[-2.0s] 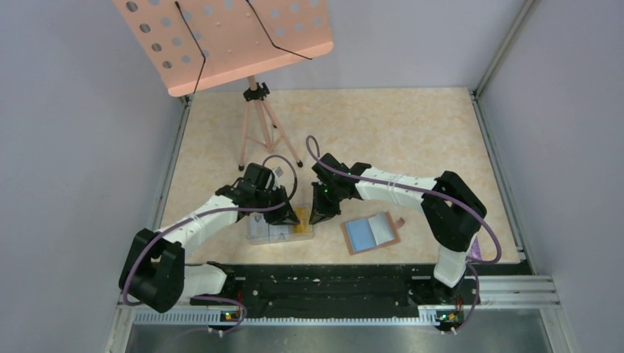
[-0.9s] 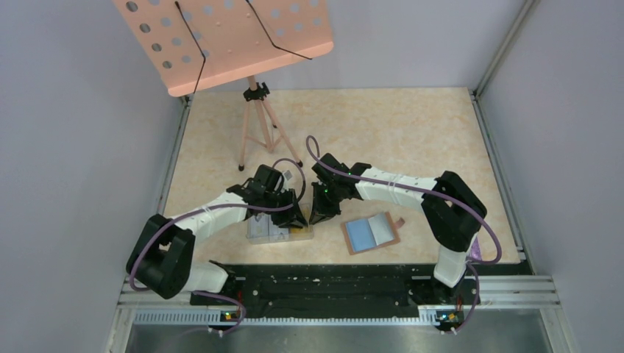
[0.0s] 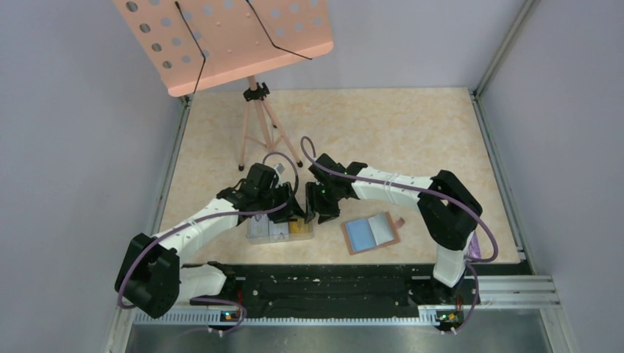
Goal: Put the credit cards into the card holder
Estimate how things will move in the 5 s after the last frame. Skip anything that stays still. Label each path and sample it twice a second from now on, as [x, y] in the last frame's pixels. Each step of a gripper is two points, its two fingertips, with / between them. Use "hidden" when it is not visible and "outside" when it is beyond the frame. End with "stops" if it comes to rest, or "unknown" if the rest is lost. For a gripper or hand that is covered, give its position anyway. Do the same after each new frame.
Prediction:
gold credit card: [300, 220] [300, 220] [300, 220] [300, 220] [301, 220] [301, 220] [303, 219] [307, 207] [319, 206] [329, 210] [332, 212]
robot's left gripper: [297, 219]/[305, 216] [297, 220]/[305, 217] [298, 221]/[305, 218] [308, 219]/[312, 218] [306, 219]/[307, 219] [303, 219]/[309, 218] [307, 222]/[307, 222] [304, 207]/[304, 207] [316, 216]/[316, 216] [323, 215]/[323, 215] [321, 216]/[323, 215]
robot's right gripper: [306, 222]/[318, 222] [307, 224]/[328, 223] [301, 212]/[323, 213] [315, 211]/[336, 214] [315, 212]/[336, 214] [315, 212]/[336, 215] [315, 212]/[336, 215] [317, 208]/[337, 211] [336, 212]/[346, 217] [332, 206]/[335, 210] [333, 208]/[333, 208]

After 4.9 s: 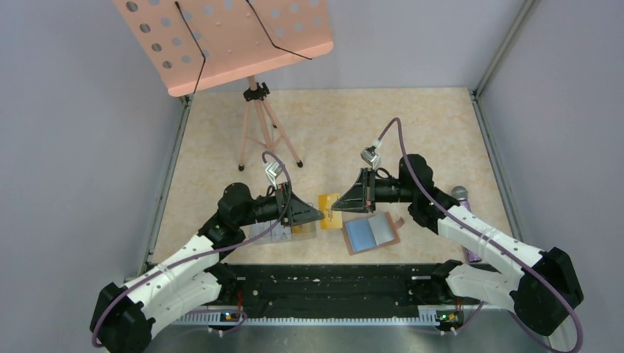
clear plastic card tray: [282, 223] [282, 223] [282, 223] [281, 219] [283, 201] [285, 192] stops
brown card holder with blue sleeves: [371, 233] [371, 233] [371, 233] [371, 233] [371, 233] [371, 233] [367, 234] [359, 238] [352, 241] stops
gold credit card: [330, 211] [350, 215] [362, 221] [367, 224] [371, 224] [377, 225] [375, 227] [365, 231] [358, 234] [362, 237] [361, 239]
gold credit card: [301, 220] [301, 220] [301, 220] [300, 218] hidden hidden hidden hidden [302, 191] stops
robot's left gripper: [322, 215]/[323, 214] [301, 220]/[308, 218] [284, 247]/[296, 246] [278, 243]/[293, 243] [282, 219]/[296, 217] [305, 225]/[319, 224] [319, 238]/[329, 237] [323, 243]/[329, 242] stops
robot's right gripper: [332, 206]/[332, 206] [354, 210]/[354, 210] [366, 220]/[366, 220] [370, 220]/[370, 220] [374, 222]/[374, 222] [381, 217]/[381, 217] [376, 219]/[376, 219] [367, 227]/[367, 227] [359, 229]/[359, 229] [364, 230]/[364, 230] [361, 235]/[361, 235]

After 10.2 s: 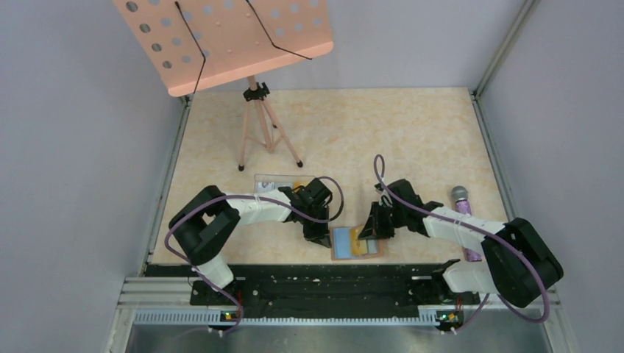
brown card holder with blue sleeves: [358, 242] [358, 242] [359, 243] [358, 243] [357, 244] [355, 244] [355, 245] [355, 245] [355, 245] [348, 242] [344, 243]
gold credit card: [359, 241] [358, 242] [359, 243] [356, 243] [349, 243] [346, 244] [347, 244] [346, 244] [347, 244] [342, 241] hidden
robot's left gripper: [330, 246]/[330, 246] [331, 246]/[331, 246] [331, 246]/[331, 246] [332, 245]/[332, 245] [331, 246]/[331, 246] [325, 235]/[333, 234] [332, 244]/[339, 243] [335, 243]/[342, 242] [340, 243]/[340, 243] [337, 238]/[337, 238] [354, 242]/[358, 241]
robot's right gripper: [359, 237]/[360, 237] [359, 238]/[360, 239] [355, 238]/[366, 240] [351, 242]/[363, 243] [351, 246]/[353, 246] [342, 244]/[356, 245] [351, 243]/[352, 243] [354, 249]/[354, 249] [353, 249]/[353, 249] [351, 240]/[351, 240] [365, 221]/[366, 221]

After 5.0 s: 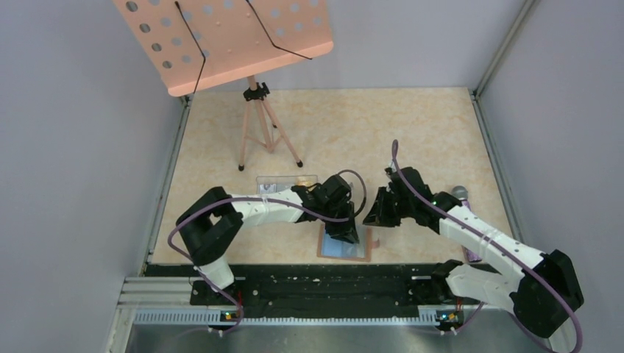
robot's left gripper: [354, 241]/[358, 241] [368, 246]/[375, 245] [339, 222]/[345, 219] [287, 184]/[296, 179] [286, 197]/[293, 195] [293, 200]/[297, 198] [301, 198]/[301, 198] [301, 196]/[303, 195] [301, 195]/[304, 194] [302, 195]/[304, 195] [313, 189]/[315, 189]
robot's right gripper: [364, 221]/[365, 221] [369, 222]/[371, 222] [362, 222]/[368, 223] [331, 204]/[342, 207] [315, 196]/[323, 199] [315, 199]/[317, 200] stops

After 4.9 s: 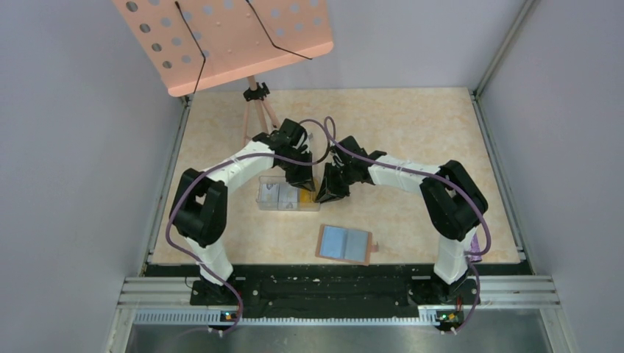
brown card holder with blue sleeves: [344, 245] [344, 245] [344, 245] [344, 245] [344, 245] [344, 245] [344, 245] [344, 245] [354, 244] stops
gold credit card: [307, 192] [308, 191] [306, 185] [311, 191] [324, 207] [327, 212] [329, 217] [352, 231] [360, 240] [365, 243] [362, 245]
robot's left gripper: [312, 189]/[313, 189] [313, 190]/[313, 190] [305, 176]/[305, 176] [309, 202]/[309, 202] [317, 207]/[317, 207] [317, 210]/[317, 210] [314, 217]/[316, 214] [311, 242]/[318, 239] [325, 243]/[330, 240] [334, 244]/[337, 243] [329, 248]/[332, 247]
robot's right gripper: [317, 202]/[319, 202] [317, 202]/[319, 202] [313, 188]/[325, 191] [334, 200]/[348, 205] [333, 206]/[337, 211] [327, 207]/[327, 207] [332, 214]/[332, 214] [357, 228]/[358, 228] [363, 236]/[363, 236] [370, 240]/[370, 240] [363, 241]/[363, 241]

